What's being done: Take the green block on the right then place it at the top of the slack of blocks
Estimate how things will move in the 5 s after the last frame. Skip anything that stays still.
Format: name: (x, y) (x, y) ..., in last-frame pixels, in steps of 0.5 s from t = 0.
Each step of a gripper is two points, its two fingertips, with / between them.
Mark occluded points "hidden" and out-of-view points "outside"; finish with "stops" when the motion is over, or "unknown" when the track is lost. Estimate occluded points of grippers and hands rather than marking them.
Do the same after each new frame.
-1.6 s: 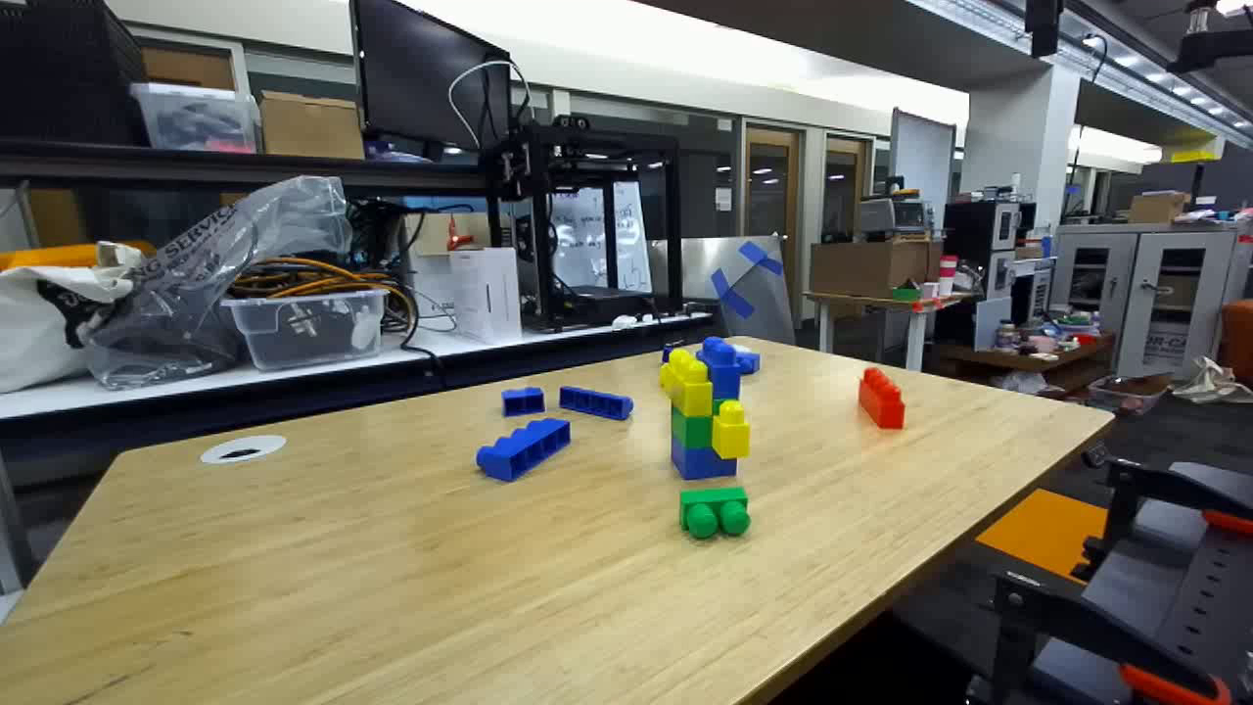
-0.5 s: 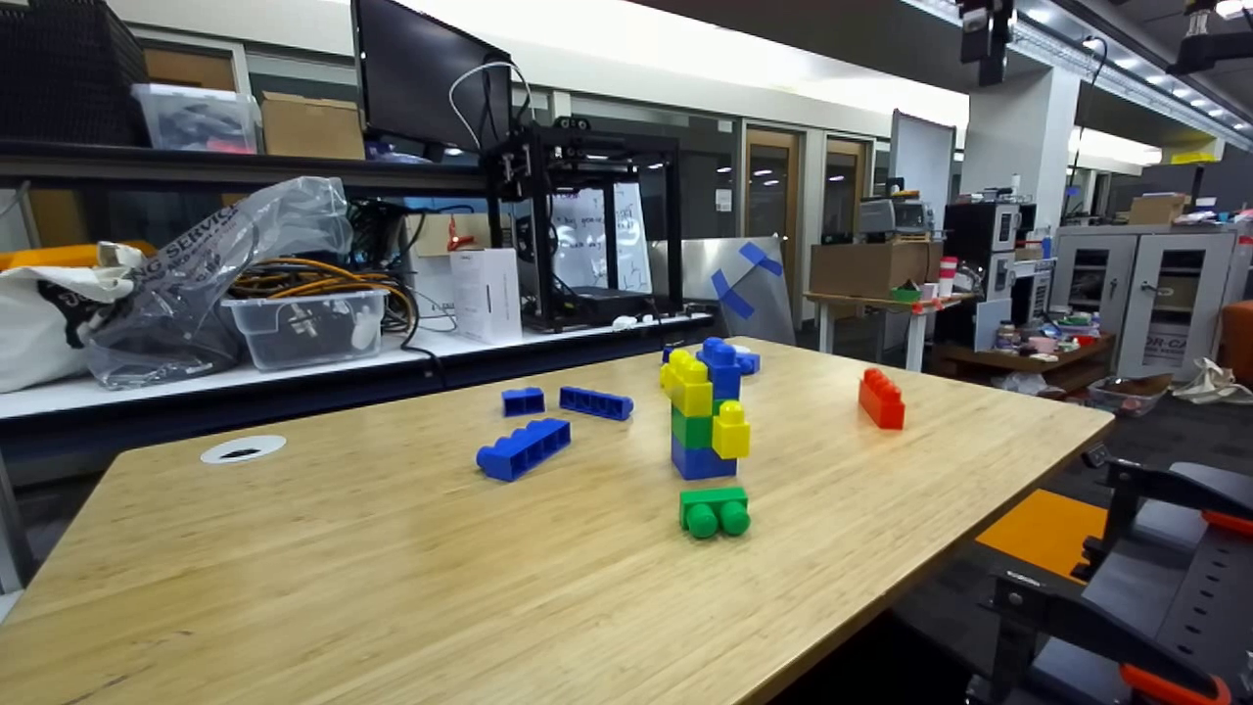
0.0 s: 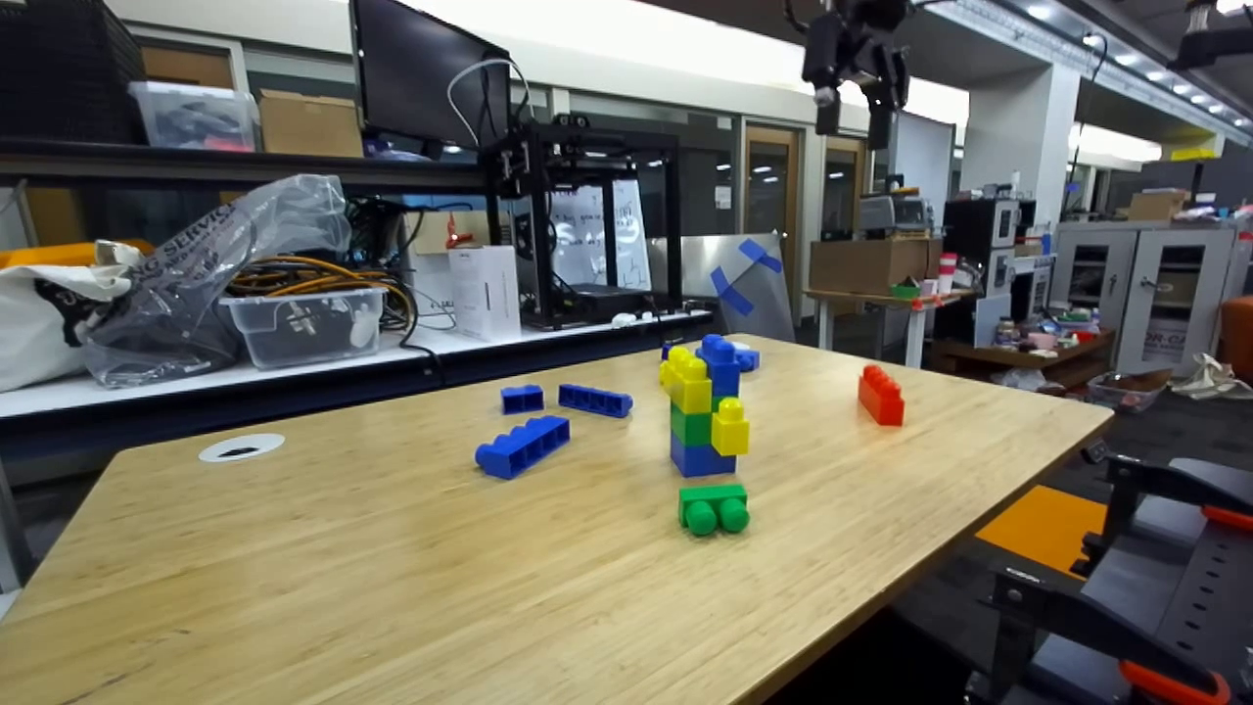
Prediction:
gripper: (875, 150)/(830, 136) (836, 228)/(772, 229) (834, 266)/(769, 273) (835, 273)/(770, 281) (800, 343)/(727, 362) (775, 385)/(697, 405) (755, 409)/(671, 419) (763, 433)/(678, 444) (784, 470)/(698, 485) (768, 485)/(683, 496) (758, 479)/(674, 489)

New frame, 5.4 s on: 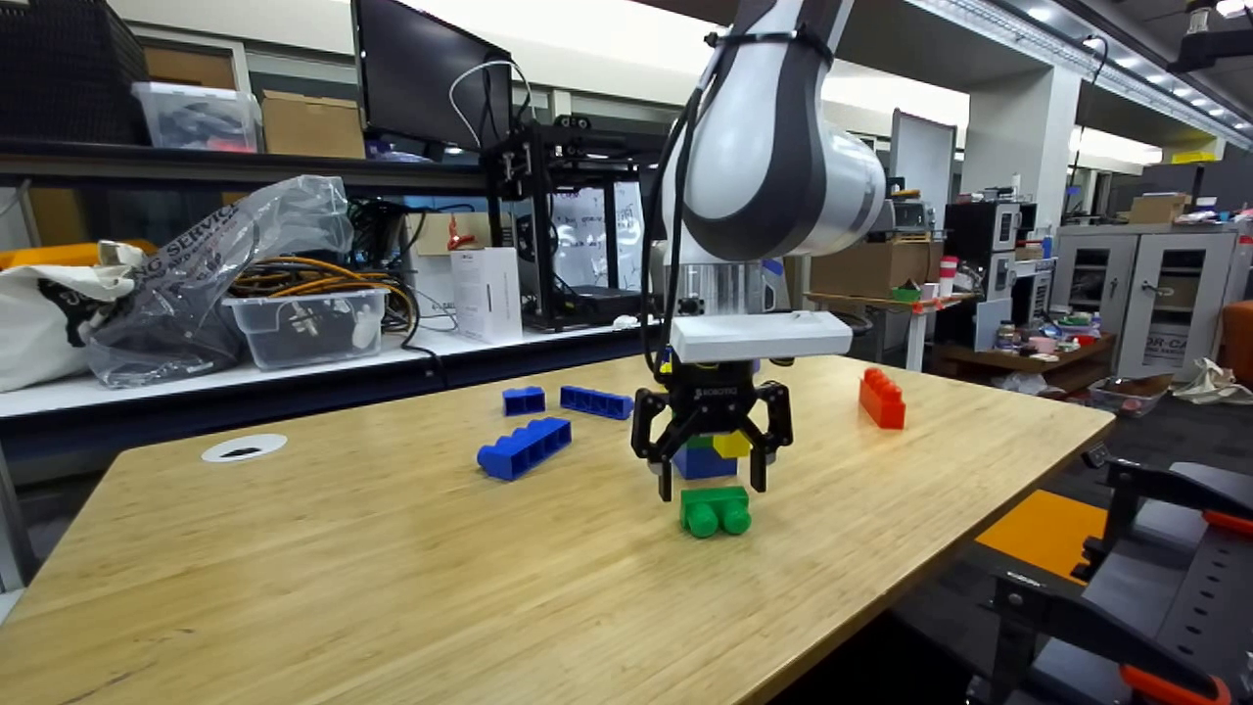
green two-stud block: (715, 511) (715, 511) (711, 511) (709, 492) (711, 381) (711, 239) (684, 187) (673, 192) (679, 224) (676, 255) (673, 282)
gripper: (752, 485)/(669, 495) (748, 498)/(664, 510) (747, 509)/(673, 519) (745, 515)/(682, 524) (729, 376)/(669, 388) (752, 199)/(701, 215) (707, 147)/(679, 157) (687, 189)/(676, 195) (688, 217)/(695, 225) (674, 244)/(684, 256) (673, 271)/(684, 284)

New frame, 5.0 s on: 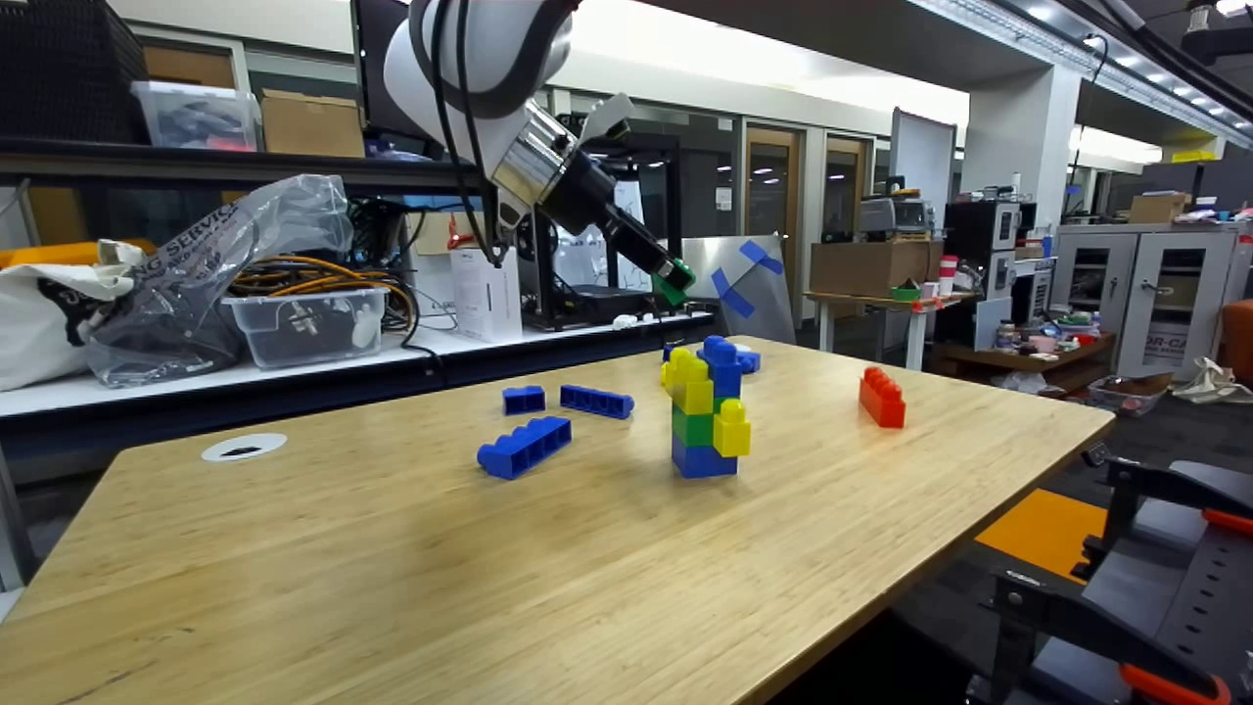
green two-stud block: (673, 282) (673, 282) (673, 282) (663, 286) (646, 292) (661, 302) (671, 309) (681, 316) (690, 322) (692, 324) (696, 331)
gripper: (673, 271)/(684, 284) (673, 272)/(684, 285) (673, 272)/(684, 285) (660, 273)/(670, 286) (646, 282)/(656, 296) (657, 289)/(667, 303) (673, 296)/(684, 310) (681, 303)/(693, 317) (687, 311)/(702, 327) (687, 313)/(702, 329) (692, 319)/(707, 336)

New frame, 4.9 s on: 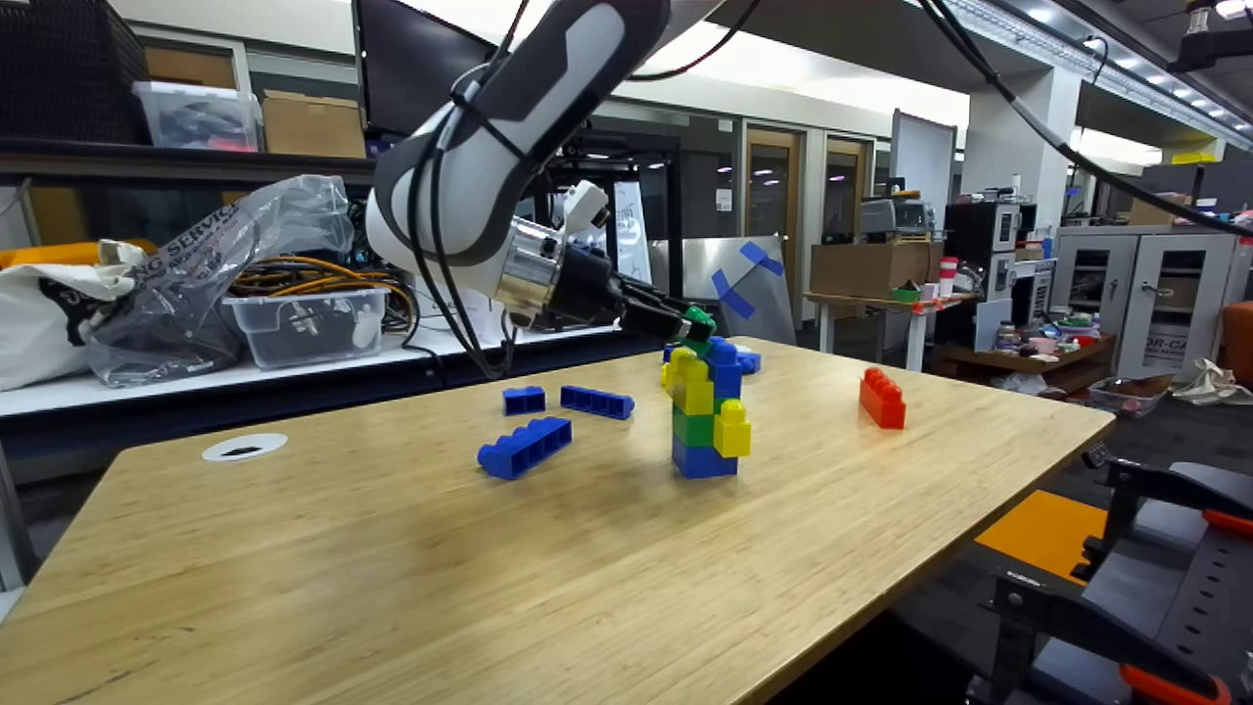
green two-stud block: (695, 329) (699, 338) (705, 328) (712, 316) (709, 302) (704, 300) (703, 313) (703, 331) (699, 340) stops
gripper: (690, 317)/(706, 334) (694, 325)/(710, 341) (699, 342)/(717, 358) (703, 328)/(723, 340) (693, 295)/(719, 298) (685, 291)/(708, 294) (697, 307)/(716, 312) (697, 323)/(714, 331) (692, 330)/(710, 339) stops

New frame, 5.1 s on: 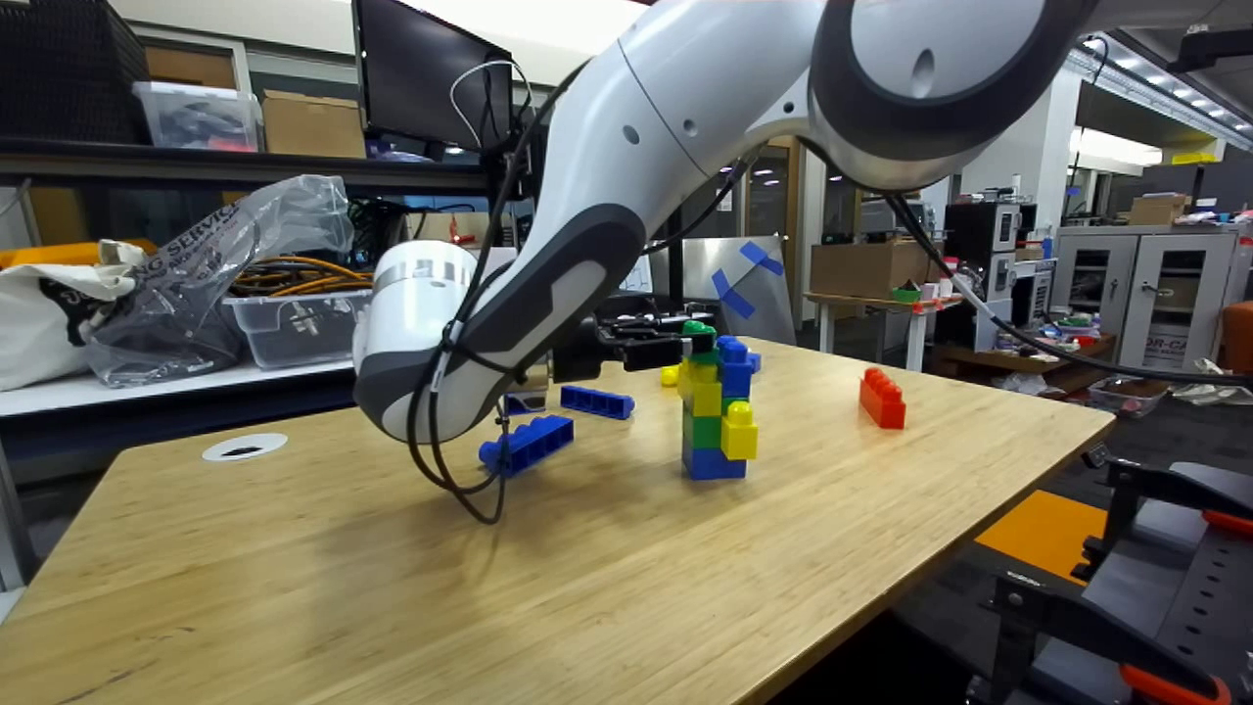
green two-stud block: (699, 343) (704, 346) (710, 350) (719, 358) (728, 366) stops
multicolored block stack: (717, 413) (725, 415) (733, 418) (739, 423) stops
gripper: (689, 332)/(709, 342) (692, 333)/(712, 343) (702, 341)/(721, 353) (708, 342)/(725, 356) (728, 346)/(738, 363) (736, 361)/(738, 379) (737, 362)/(739, 381) (729, 360)/(730, 386) (718, 341)/(718, 369) (684, 262)/(680, 292) (646, 203)/(639, 233)

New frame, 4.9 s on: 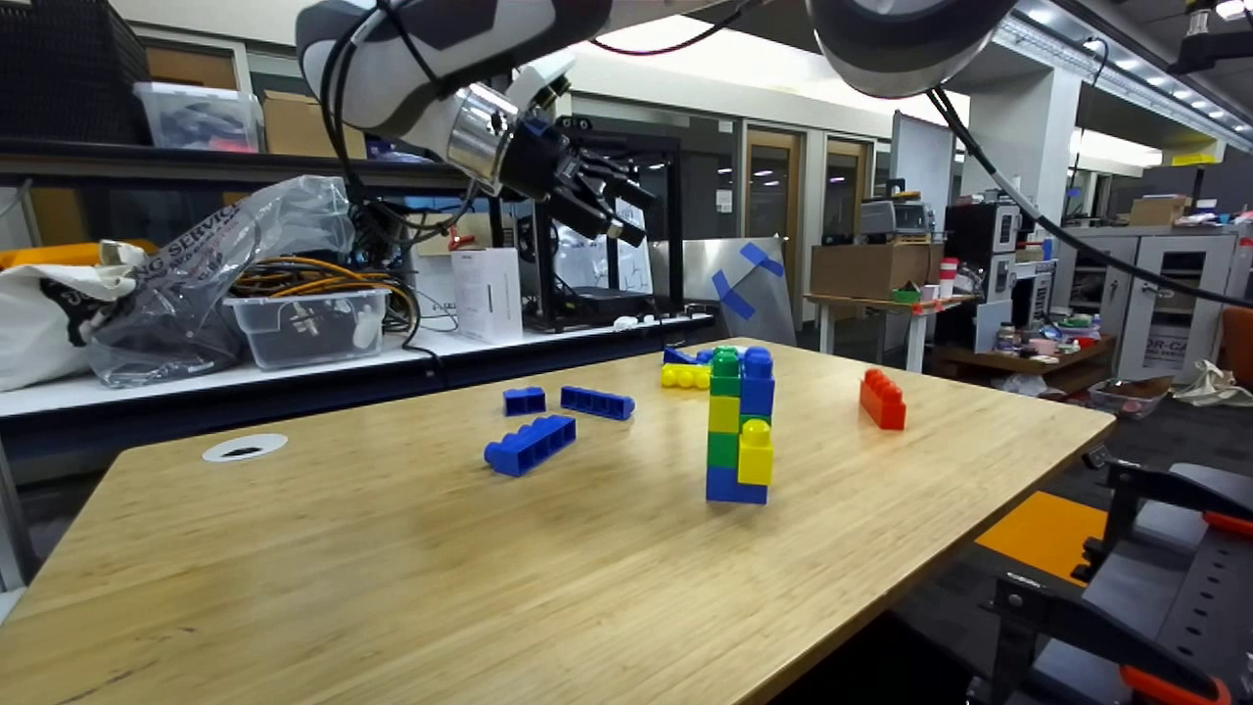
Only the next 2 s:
gripper: (649, 206)/(643, 236) (634, 189)/(627, 220) (626, 158)/(618, 187) (626, 117)/(616, 144) (627, 110)/(616, 136)

